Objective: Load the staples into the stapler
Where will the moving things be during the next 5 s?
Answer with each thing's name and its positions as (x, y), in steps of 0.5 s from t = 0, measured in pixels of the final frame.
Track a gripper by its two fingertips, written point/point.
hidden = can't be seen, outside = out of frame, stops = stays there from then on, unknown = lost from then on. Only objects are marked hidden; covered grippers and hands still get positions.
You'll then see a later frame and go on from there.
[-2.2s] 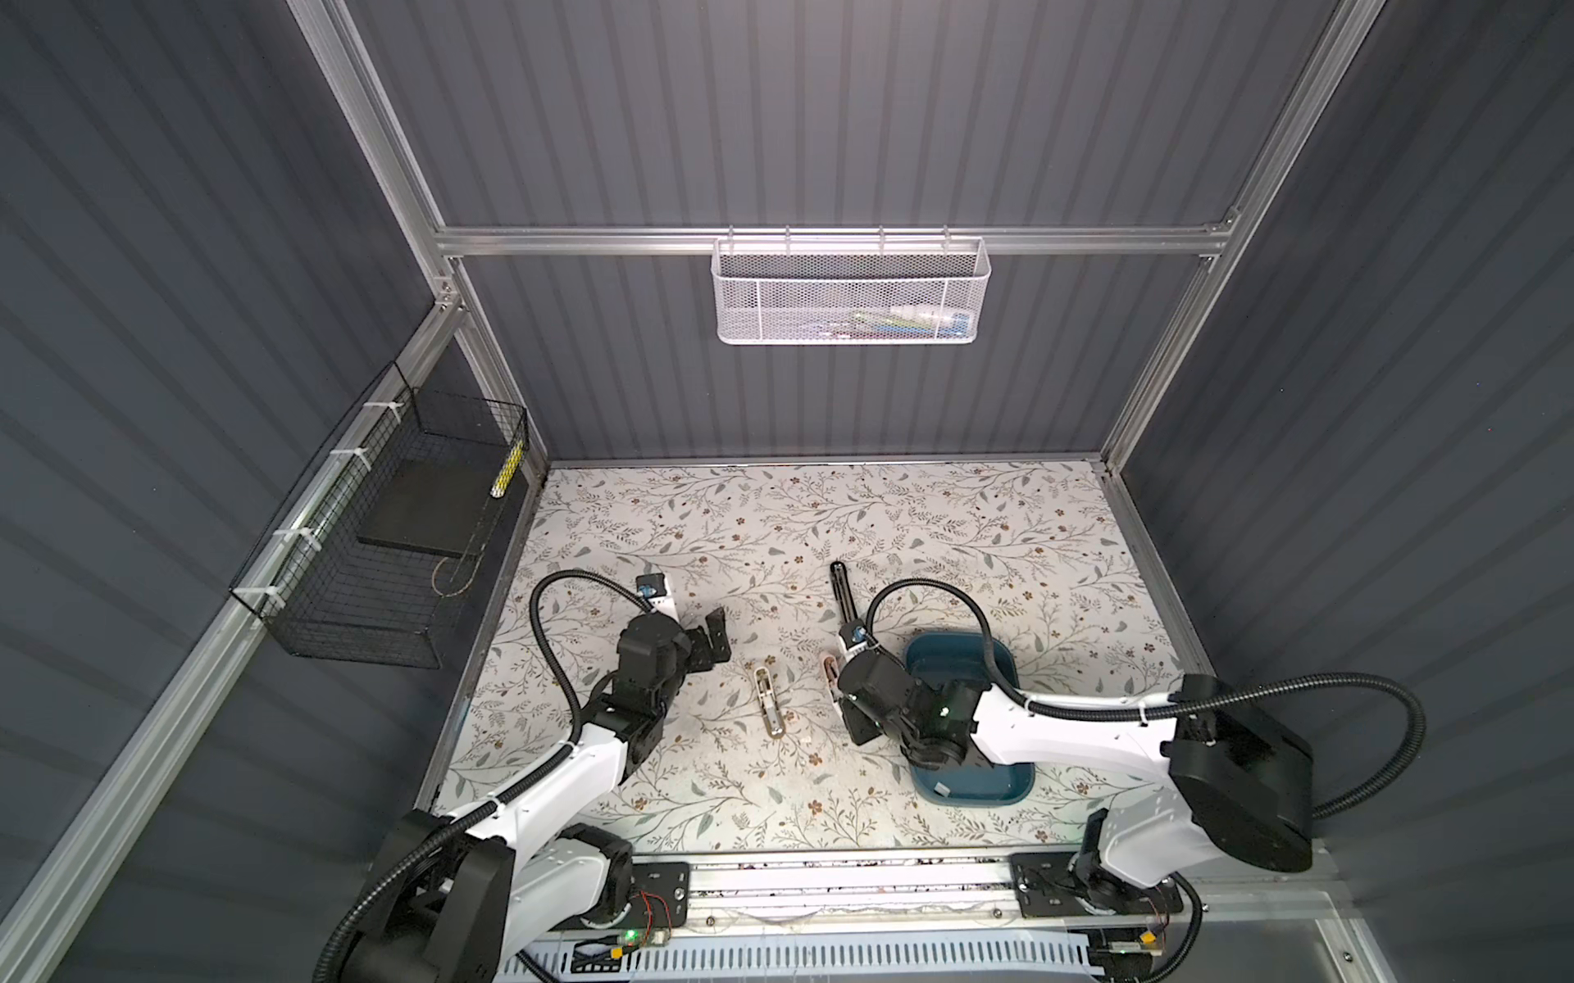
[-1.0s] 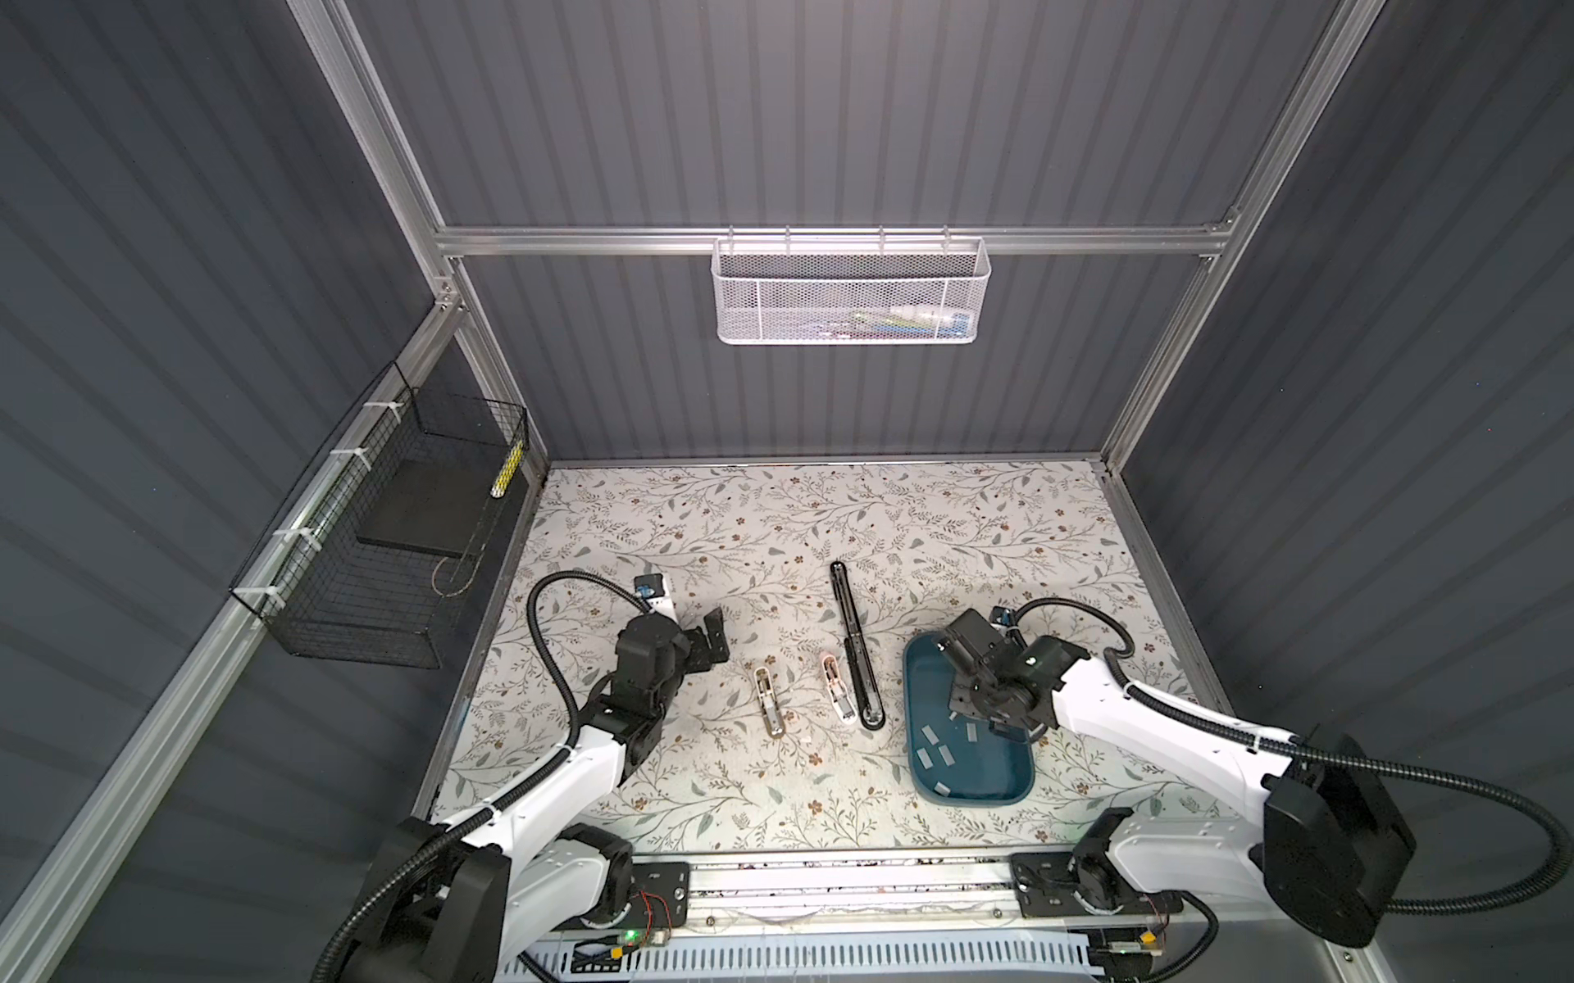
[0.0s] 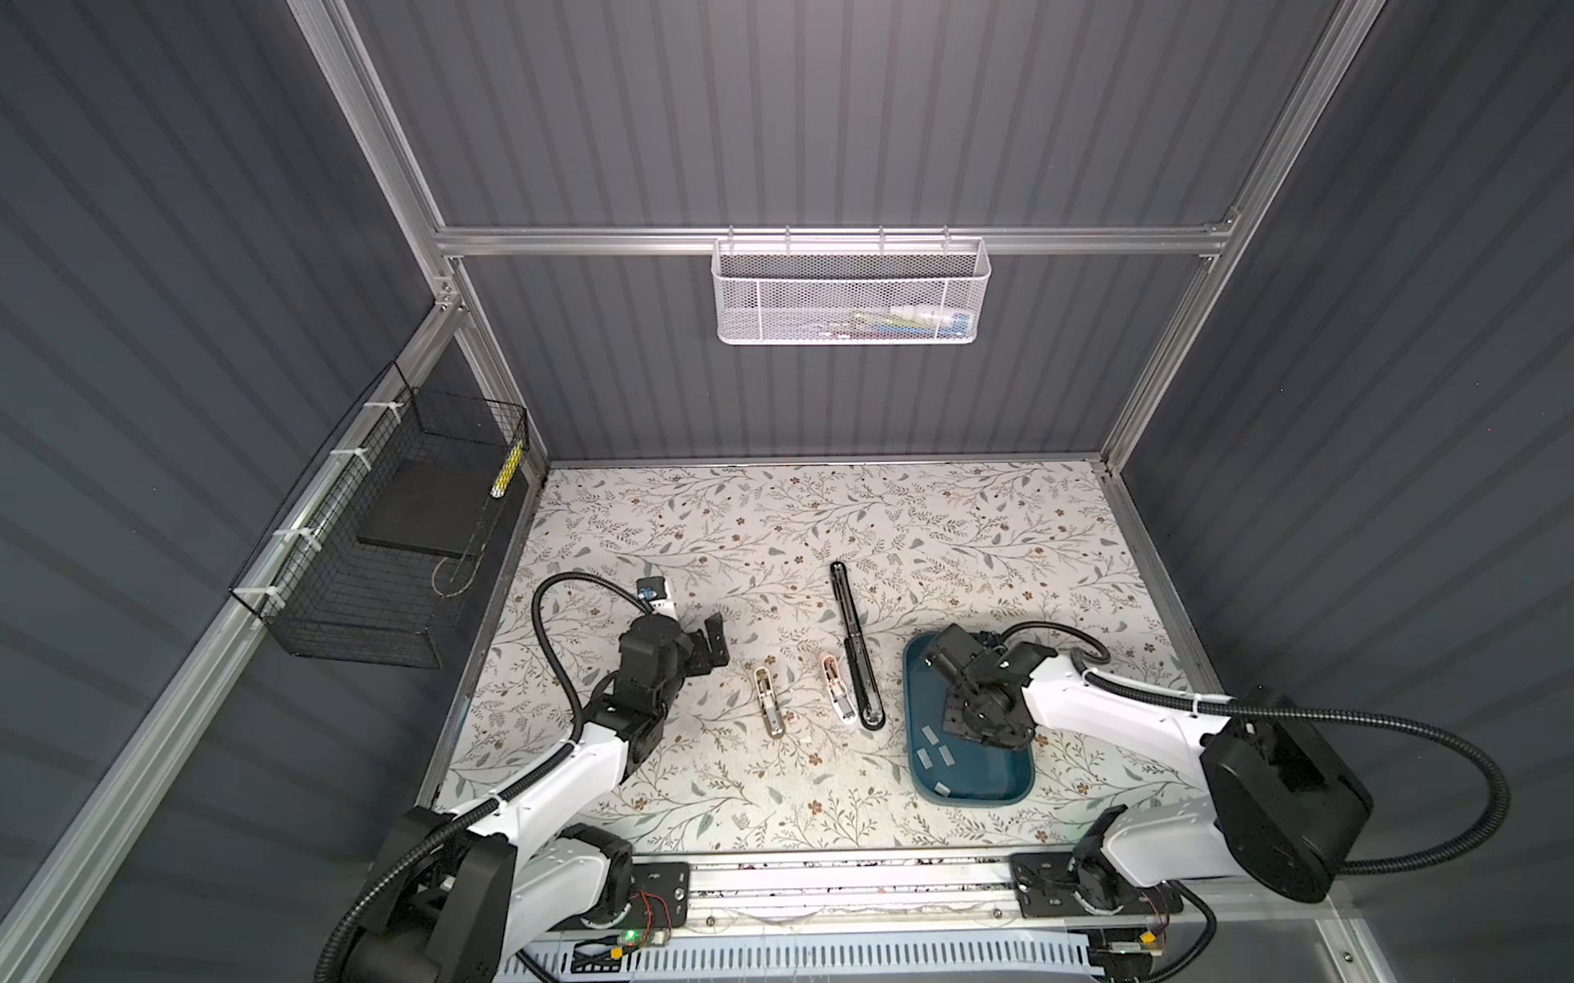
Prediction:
robot's left gripper: (659, 625)/(718, 617) (659, 626)/(718, 618) (659, 626)/(718, 618) (658, 627)/(717, 616) (647, 629)/(705, 611) (629, 642)/(681, 609) (642, 641)/(696, 615) (640, 649)/(688, 617) (642, 636)/(690, 606) stops
robot's right gripper: (963, 724)/(984, 728) (965, 726)/(980, 729) (966, 725)/(975, 727) (979, 715)/(987, 717) (966, 679)/(975, 680) (910, 698)/(919, 696) (816, 686)/(825, 684) (786, 696)/(793, 693) (763, 702)/(771, 699) stops

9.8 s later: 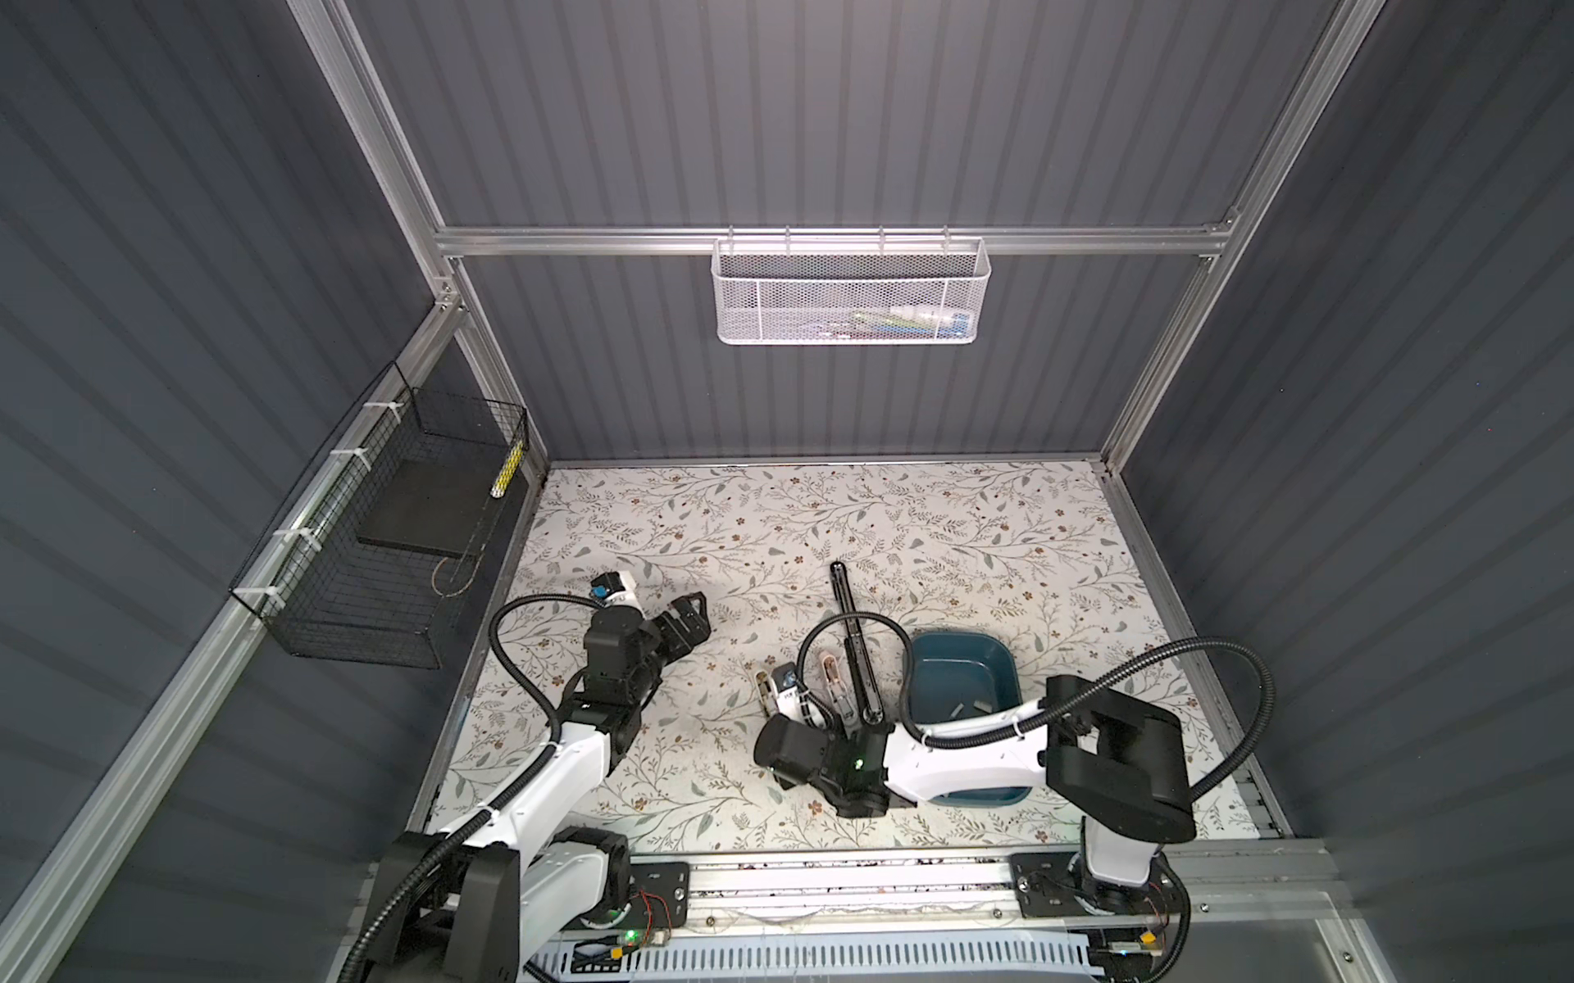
robot's left gripper: (656, 622)/(702, 597) (668, 634)/(713, 609) (665, 633)/(711, 608) (663, 630)/(707, 600) (676, 644)/(720, 616) (689, 658)/(731, 633) (696, 665)/(739, 648) (701, 672)/(740, 658) (718, 690)/(749, 681) (737, 703)/(768, 699) (738, 710)/(768, 708)
robot's right gripper: (767, 736)/(802, 720) (753, 756)/(798, 726) (750, 748)/(787, 722) (758, 741)/(786, 723) (763, 738)/(781, 726) stops

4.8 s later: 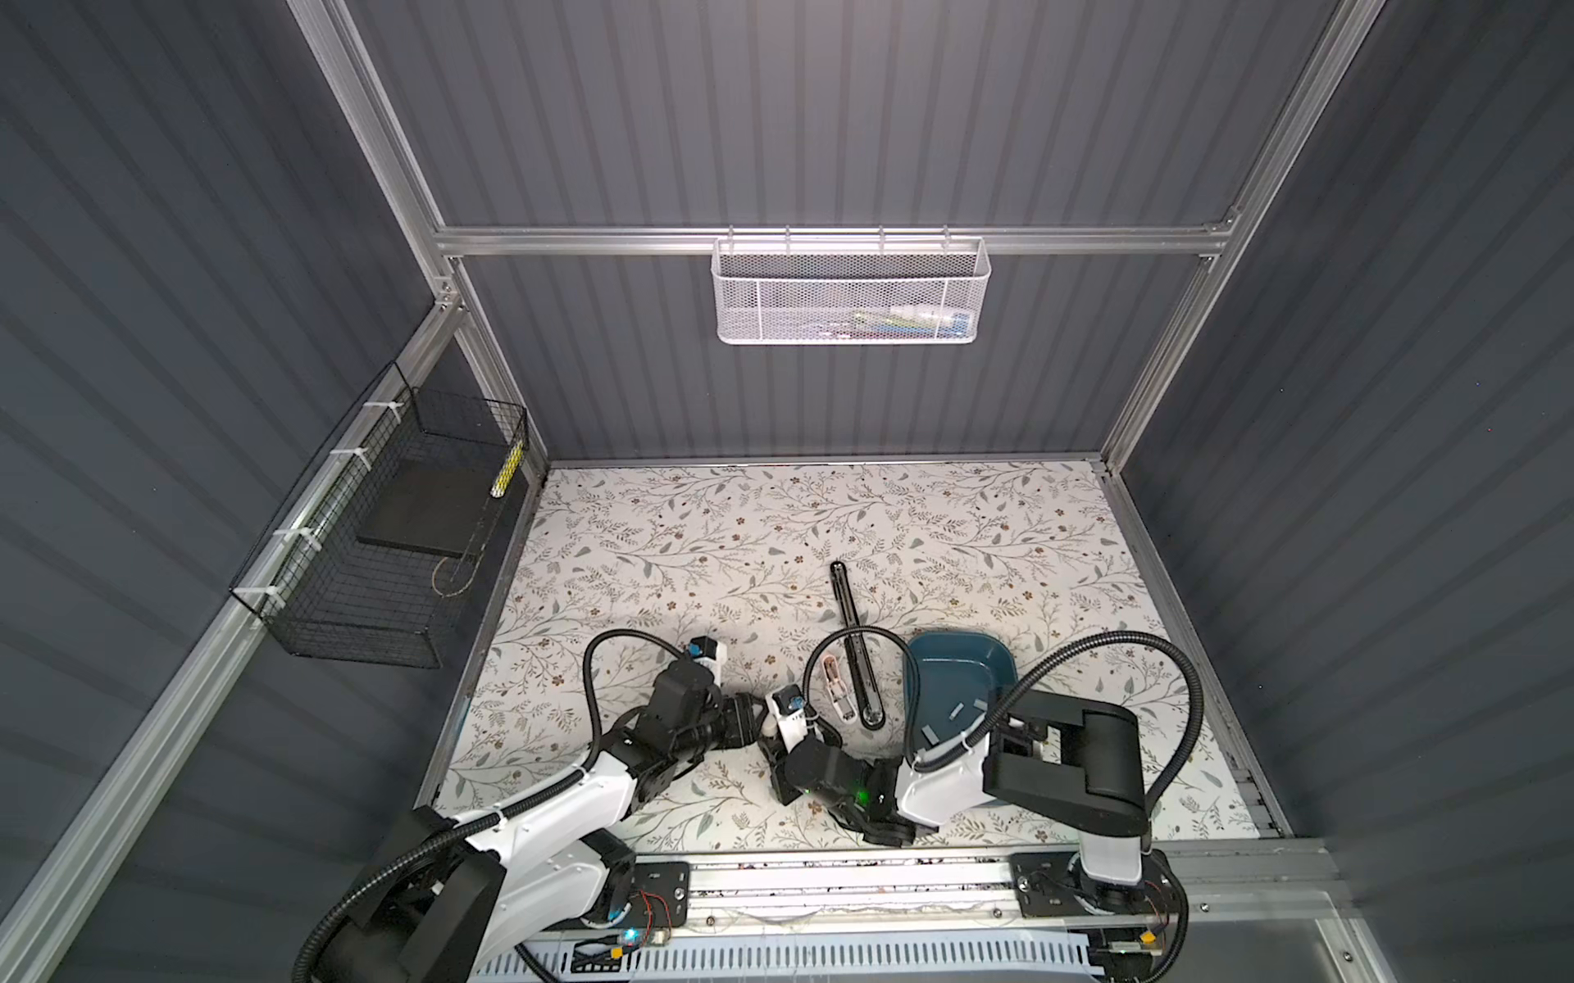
robot's left gripper: (738, 710)/(769, 707) (737, 710)/(766, 708) (738, 710)/(766, 708) (739, 711)/(764, 710) (737, 714)/(764, 712) (728, 715)/(761, 712) (730, 716)/(760, 713) (732, 721)/(760, 719) (734, 722)/(761, 720) (720, 677)/(765, 674) (703, 597)/(767, 594)
robot's right gripper: (758, 746)/(774, 735) (774, 757)/(800, 738) (780, 739)/(805, 720) (760, 719)/(778, 707) (761, 731)/(778, 719) (761, 729)/(777, 718) (761, 729)/(778, 719) (763, 729)/(778, 722) (765, 729)/(782, 722) (777, 715)/(802, 702) (837, 723)/(864, 712)

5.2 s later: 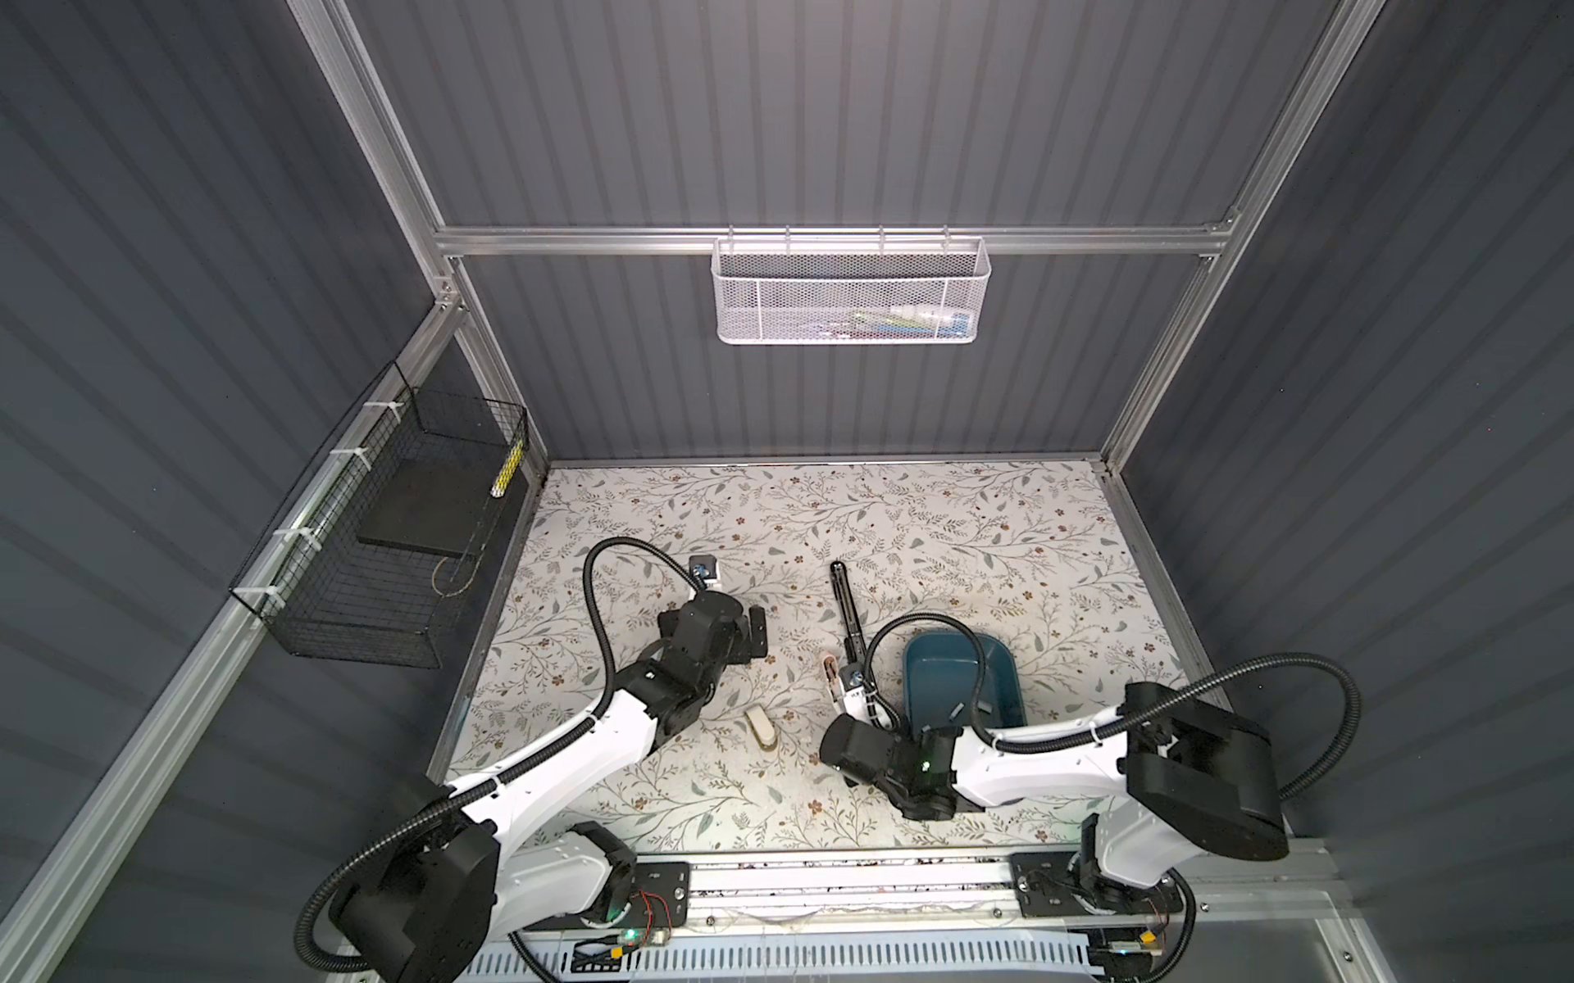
small pink stapler: (839, 688) (839, 688) (839, 688) hidden hidden hidden (807, 688) stops
robot's left gripper: (694, 611)/(757, 610) (698, 604)/(761, 603) (701, 606)/(764, 606) (704, 607)/(767, 608) (710, 608)/(772, 610) (711, 622)/(765, 617) (732, 629)/(781, 627) (762, 634)/(799, 636) (785, 636)/(801, 637) (816, 645)/(825, 646) (808, 663)/(819, 665)
robot's right gripper: (839, 730)/(865, 719) (832, 719)/(864, 707) (828, 723)/(868, 705) (818, 720)/(843, 708) (820, 721)/(835, 713) (806, 728)/(820, 719) (801, 727)/(814, 718) stops

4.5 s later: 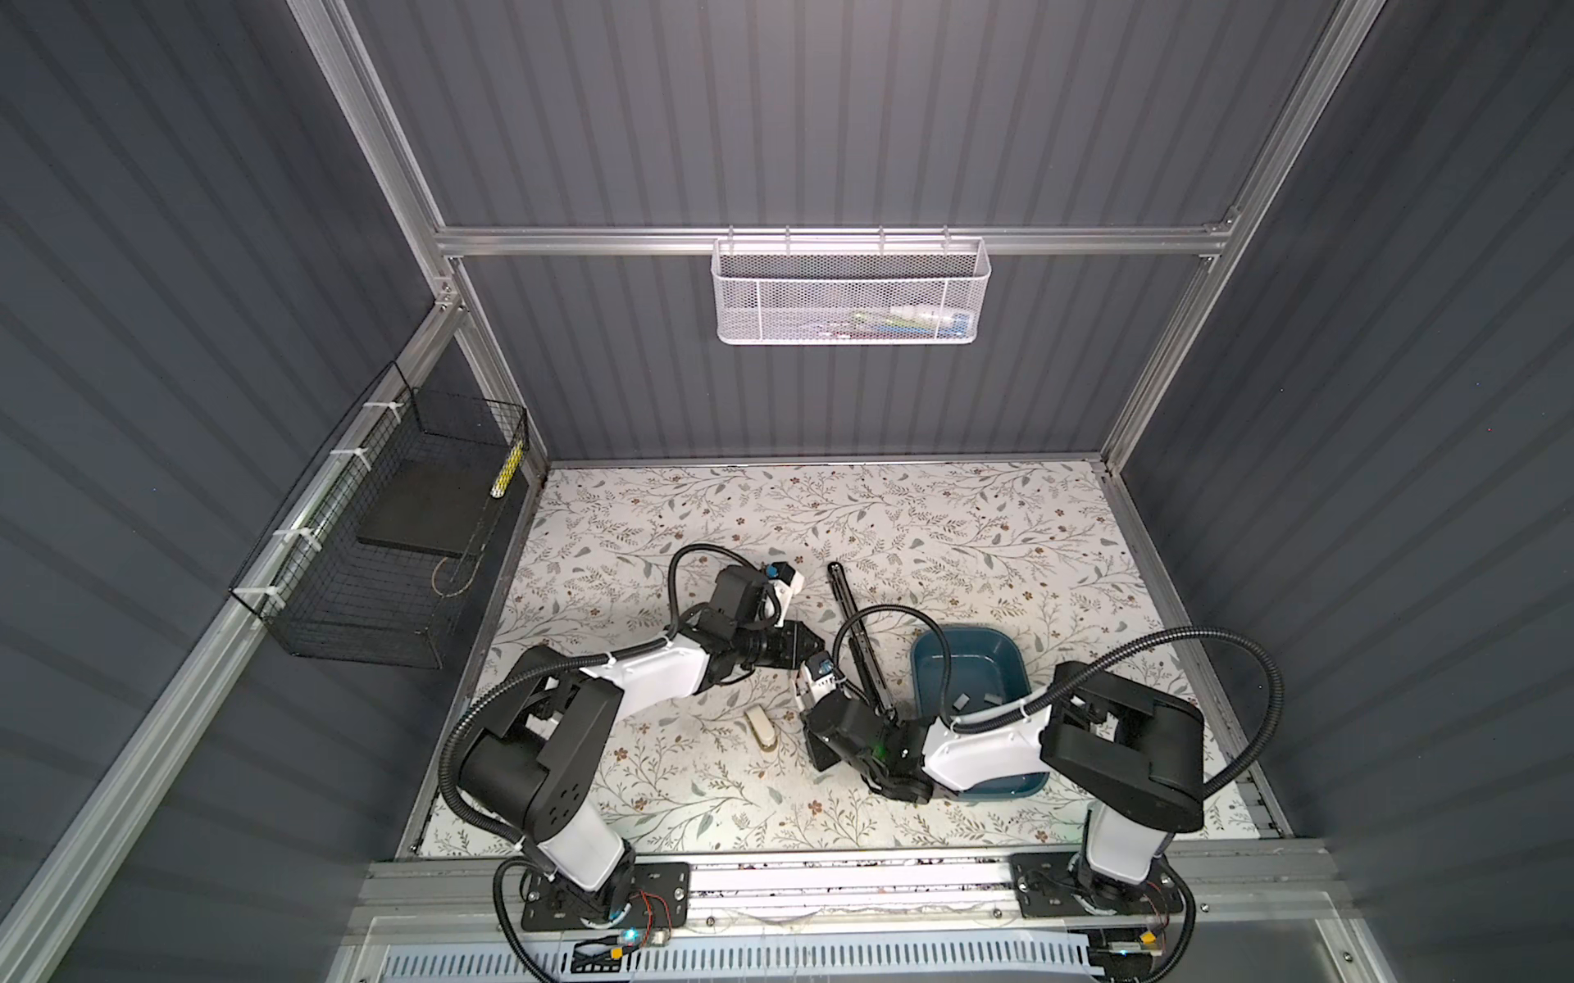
robot's left gripper: (816, 645)/(825, 646) (808, 663)/(819, 665) (797, 652)/(811, 655) (779, 646)/(794, 649) (779, 656)/(793, 659) (786, 663)/(795, 665) (788, 667)/(797, 669) (791, 667)/(799, 668) stops
robot's right gripper: (803, 716)/(816, 709) (803, 715)/(819, 707) (805, 720)/(834, 704) (815, 701)/(840, 688) (808, 695)/(829, 685) (809, 701)/(828, 692) (808, 684)/(826, 677) (808, 690)/(825, 684) stops

